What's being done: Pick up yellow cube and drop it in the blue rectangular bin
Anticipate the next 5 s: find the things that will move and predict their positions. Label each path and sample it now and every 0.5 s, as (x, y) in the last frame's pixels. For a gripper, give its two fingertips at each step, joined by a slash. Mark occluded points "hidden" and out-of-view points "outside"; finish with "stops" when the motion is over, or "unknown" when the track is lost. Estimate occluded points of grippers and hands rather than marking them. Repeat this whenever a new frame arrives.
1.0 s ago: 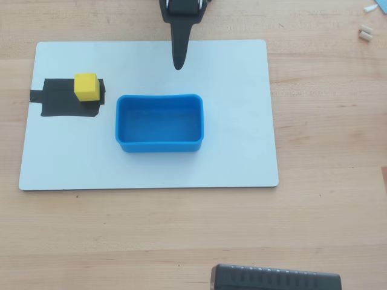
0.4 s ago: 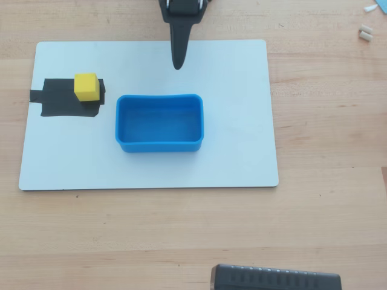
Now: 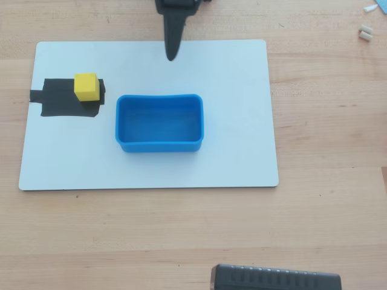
yellow cube: (87, 87) (87, 87) (87, 87) (87, 87) (87, 87) (102, 89) (128, 92) (153, 95) (171, 115) (177, 124) (177, 124)
gripper: (170, 60)/(170, 60) (122, 64)/(122, 64) (94, 72)/(94, 72) (86, 68)/(85, 90) (91, 65)/(90, 96) (91, 72)/(90, 90) (124, 55)/(123, 74) (160, 82)/(161, 98) (164, 101)/(165, 117) (159, 82)/(159, 97) (175, 63)/(175, 63)

